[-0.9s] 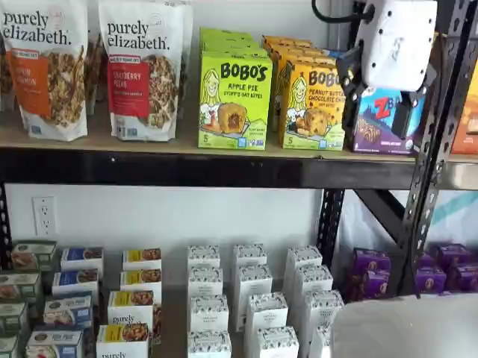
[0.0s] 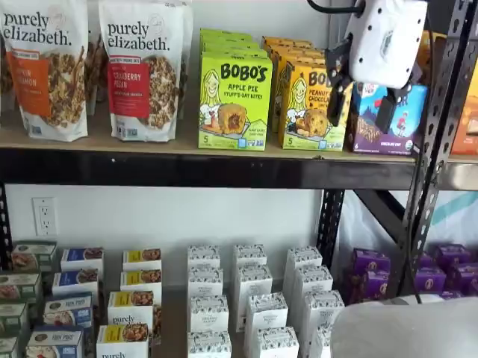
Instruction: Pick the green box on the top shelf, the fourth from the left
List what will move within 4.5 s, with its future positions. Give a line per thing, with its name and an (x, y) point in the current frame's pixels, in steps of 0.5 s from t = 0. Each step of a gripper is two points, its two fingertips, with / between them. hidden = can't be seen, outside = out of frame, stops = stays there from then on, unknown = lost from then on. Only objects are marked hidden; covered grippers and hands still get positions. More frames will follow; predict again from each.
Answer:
white gripper with black fingers: (334, 125)/(385, 133) (310, 112)/(361, 122) (286, 100)/(336, 112) (267, 90)/(316, 101) (260, 80)/(307, 89) (251, 70)/(297, 80) (244, 68)/(288, 78) stops

